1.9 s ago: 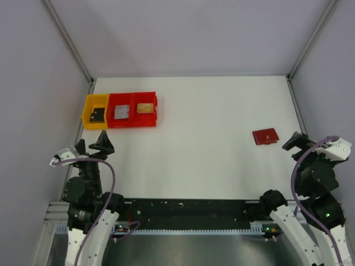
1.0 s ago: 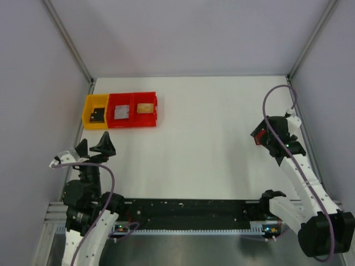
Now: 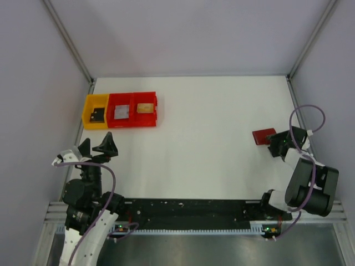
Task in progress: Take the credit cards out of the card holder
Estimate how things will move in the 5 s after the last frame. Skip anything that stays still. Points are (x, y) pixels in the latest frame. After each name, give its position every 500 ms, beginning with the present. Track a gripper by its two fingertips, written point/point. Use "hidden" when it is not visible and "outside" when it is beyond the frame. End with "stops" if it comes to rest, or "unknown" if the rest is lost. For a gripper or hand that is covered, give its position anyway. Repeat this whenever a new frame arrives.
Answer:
red card holder: (266, 136) (263, 136) (212, 141) (188, 158) stops
robot's left gripper: (89, 138)/(109, 132) (95, 136)/(115, 132) (143, 137)/(157, 140) (164, 155)/(174, 155) (171, 163)/(181, 159) (177, 162)/(185, 158) (181, 161)/(187, 158) (183, 160)/(183, 160) stops
robot's right gripper: (267, 139)/(269, 147) (264, 143)/(264, 143) (220, 144)/(220, 144) (196, 158)/(196, 158) (198, 156)/(204, 153) (191, 153)/(195, 152) (190, 157)/(195, 155) (192, 156)/(195, 155) (199, 150)/(199, 150) (194, 155)/(201, 152) (189, 155)/(194, 152)

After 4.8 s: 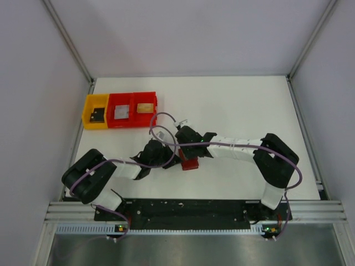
robot's left gripper: (182, 160)/(182, 160) (182, 160)/(182, 160) (180, 160)/(180, 160) (179, 161)/(179, 161) (179, 160)/(179, 160) (182, 155)/(182, 155) (172, 151)/(189, 149) (176, 153)/(194, 156) (179, 154)/(197, 159) (178, 153)/(194, 159) (178, 150)/(189, 153)
robot's right gripper: (187, 154)/(192, 152) (190, 153)/(193, 152) (202, 150)/(204, 149) (205, 151)/(210, 149) (190, 153)/(199, 150) (206, 152)/(206, 152) (204, 151)/(204, 151) stops

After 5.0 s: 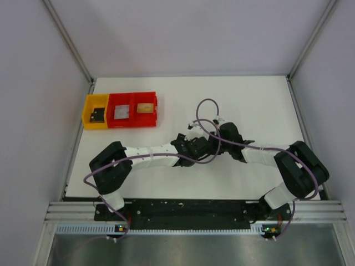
robot's left gripper: (177, 149)/(189, 152) (168, 141)/(179, 143) (163, 146)/(166, 146) (167, 152)/(169, 152) (170, 155)/(172, 155) (172, 157)/(174, 157) (169, 157)/(175, 157) (182, 150)/(184, 150) (181, 154)/(182, 154) (180, 158)/(181, 158) (180, 158)/(181, 158)
robot's right gripper: (203, 150)/(203, 150) (203, 152)/(203, 152) (203, 153)/(203, 153) (201, 149)/(205, 149) (201, 139)/(201, 139) (193, 154)/(193, 154) (183, 150)/(183, 150) (187, 148)/(187, 148) (201, 148)/(203, 148) (200, 150)/(203, 150) (199, 152)/(202, 152)

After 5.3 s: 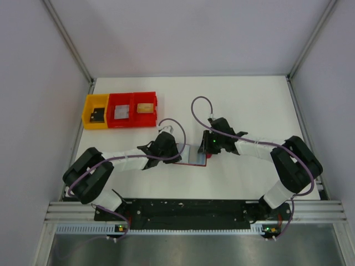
robot's left gripper: (180, 158)/(181, 158) (180, 158)/(181, 158) (180, 158)/(181, 158) (182, 159)/(183, 159) (176, 158)/(178, 157) (184, 151)/(185, 151) (184, 156)/(184, 156) (181, 161)/(181, 161) stops
robot's right gripper: (199, 152)/(202, 152) (199, 151)/(202, 152) (195, 151)/(199, 152) (189, 149)/(193, 150) (178, 149)/(182, 149) (178, 145)/(182, 145) (185, 142)/(190, 142) (198, 143)/(204, 143) (197, 145)/(203, 144) (196, 147)/(202, 146) (195, 147)/(200, 147)

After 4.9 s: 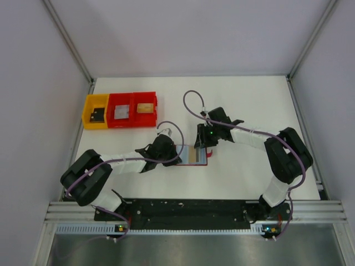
gold credit card: (194, 155) (192, 155) (191, 157) (191, 158) (191, 158) (191, 158) (190, 158) (187, 158) (184, 158) stops
robot's left gripper: (181, 161)/(181, 161) (182, 161)/(182, 161) (183, 160)/(183, 160) (181, 161)/(181, 161) (178, 162)/(178, 162) (178, 162)/(178, 162) (178, 162)/(178, 162) (178, 162)/(178, 162) (177, 162)/(177, 162) (172, 158)/(172, 158) (174, 158)/(174, 158)
robot's right gripper: (195, 147)/(200, 147) (192, 147)/(196, 146) (192, 150)/(195, 150) (181, 150)/(184, 150) (188, 148)/(193, 148) (194, 147)/(199, 147) (192, 150)/(198, 150) (191, 150)/(195, 150) (182, 152)/(186, 152) (175, 154)/(179, 154) (182, 152)/(186, 152)

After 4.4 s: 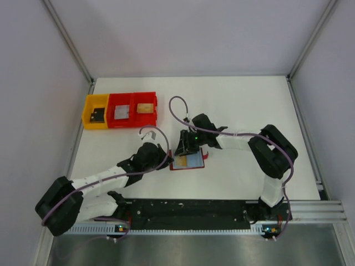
gold credit card: (181, 158) (181, 158) (181, 158) (182, 157) (183, 158) (185, 157) (185, 157) (189, 153) (193, 150) (190, 142) (189, 140)
robot's left gripper: (173, 159)/(173, 159) (174, 157)/(174, 157) (174, 160)/(174, 160) (175, 159)/(175, 159) (175, 160)/(175, 160) (175, 160)/(175, 160) (175, 160)/(175, 160) (175, 160)/(175, 160) (170, 154)/(179, 149) (179, 150)/(186, 146) (185, 146)/(186, 145)
robot's right gripper: (175, 155)/(179, 155) (182, 151)/(185, 151) (184, 154)/(188, 155) (184, 156)/(186, 156) (188, 157)/(188, 157) (189, 154)/(190, 154) (187, 154)/(187, 154) (196, 152)/(196, 152) (197, 145)/(197, 145) (196, 139)/(196, 139) (194, 136)/(194, 136)

